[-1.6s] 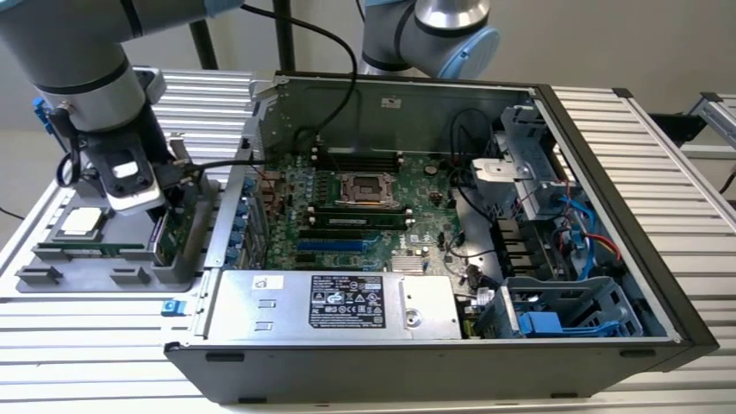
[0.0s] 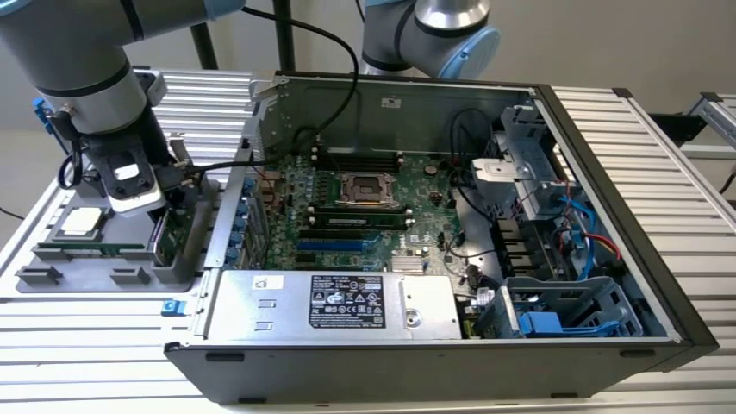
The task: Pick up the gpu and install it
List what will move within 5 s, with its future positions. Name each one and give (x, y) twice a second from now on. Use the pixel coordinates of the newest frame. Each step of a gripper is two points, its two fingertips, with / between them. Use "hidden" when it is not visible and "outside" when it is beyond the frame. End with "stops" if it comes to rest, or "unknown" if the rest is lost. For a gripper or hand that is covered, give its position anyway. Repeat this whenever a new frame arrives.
gripper: (199, 218)/(133, 215) (199, 218)/(133, 215) (170, 222)/(170, 222) stops

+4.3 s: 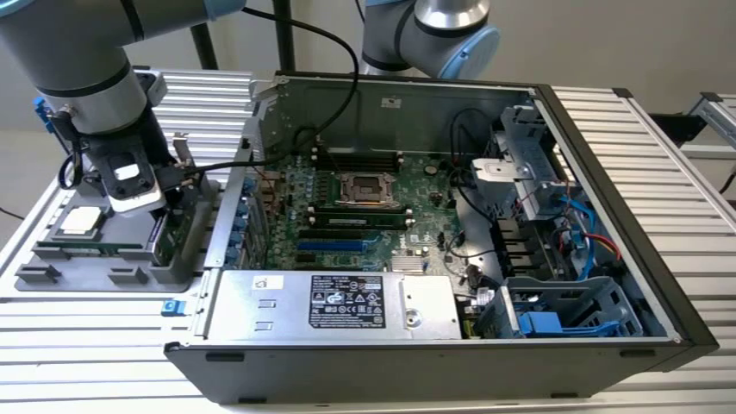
green graphics card: (176, 216) (176, 216) (176, 216) (174, 215) (173, 213) (173, 211) (172, 210) (171, 209) (170, 207) stops
gripper: (170, 223)/(170, 223) (170, 223)/(170, 223) (170, 222)/(170, 222) (169, 221)/(169, 221) (168, 219)/(168, 219) (167, 218)/(167, 218) (167, 217)/(167, 217) (166, 216)/(166, 216) (165, 213)/(165, 213) stops

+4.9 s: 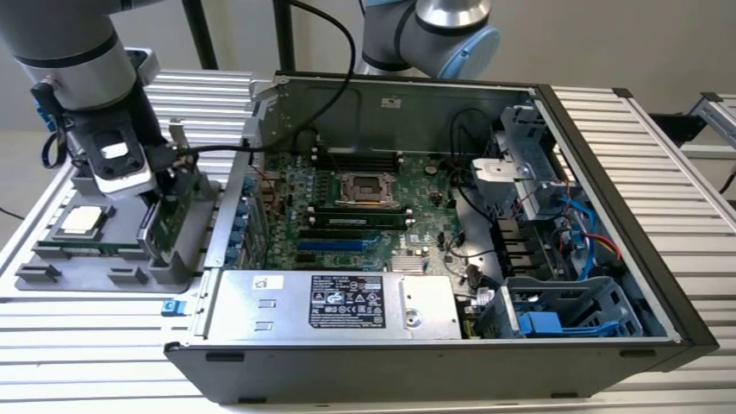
green graphics card: (168, 204) (166, 202) (165, 200) (164, 198) (163, 197) (163, 197) (163, 197) (163, 195) (162, 193) (160, 190) (159, 187)
gripper: (164, 210)/(164, 210) (163, 208)/(163, 208) (162, 207)/(162, 207) (161, 204)/(161, 204) (160, 203)/(160, 203) (160, 203)/(160, 203) (160, 203)/(160, 203) (160, 202)/(160, 202) (159, 200)/(159, 200) (157, 196)/(157, 196) (155, 193)/(155, 193)

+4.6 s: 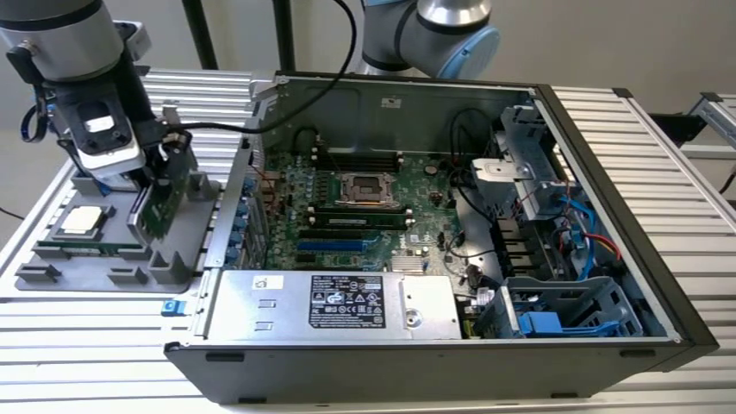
green graphics card: (160, 190) (158, 186) (157, 183) (156, 181) (156, 180) (155, 178) (155, 177) (154, 175) (153, 173) (152, 170) (150, 167)
gripper: (157, 195)/(157, 195) (155, 192)/(155, 192) (153, 188)/(153, 188) (153, 187)/(153, 187) (152, 187)/(152, 187) (152, 186)/(152, 186) (151, 184)/(151, 184) (150, 181)/(150, 181) (148, 179)/(148, 179) (147, 176)/(147, 176) (145, 173)/(145, 173)

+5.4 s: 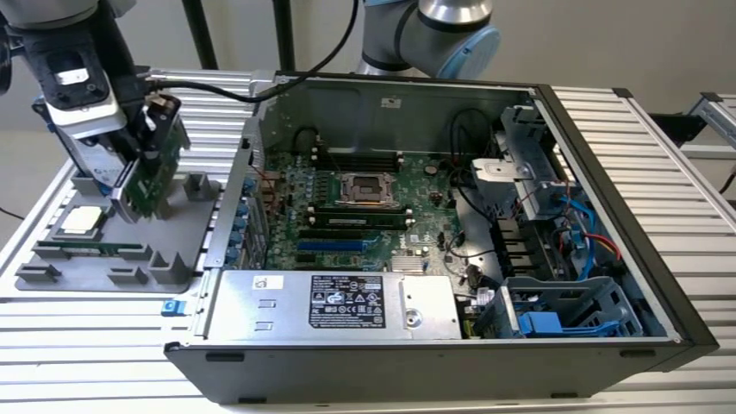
green graphics card: (149, 164) (148, 161) (146, 158) (145, 154) (143, 150) (141, 146) (140, 142) (138, 139) (137, 134) (135, 130) (133, 126)
gripper: (144, 171)/(144, 171) (143, 167)/(143, 167) (141, 164)/(141, 164) (139, 160)/(139, 160) (137, 156)/(137, 156) (135, 153)/(135, 153) (134, 149)/(134, 149) (132, 145)/(132, 145) (130, 141)/(130, 141) (128, 137)/(128, 137) (126, 133)/(126, 133)

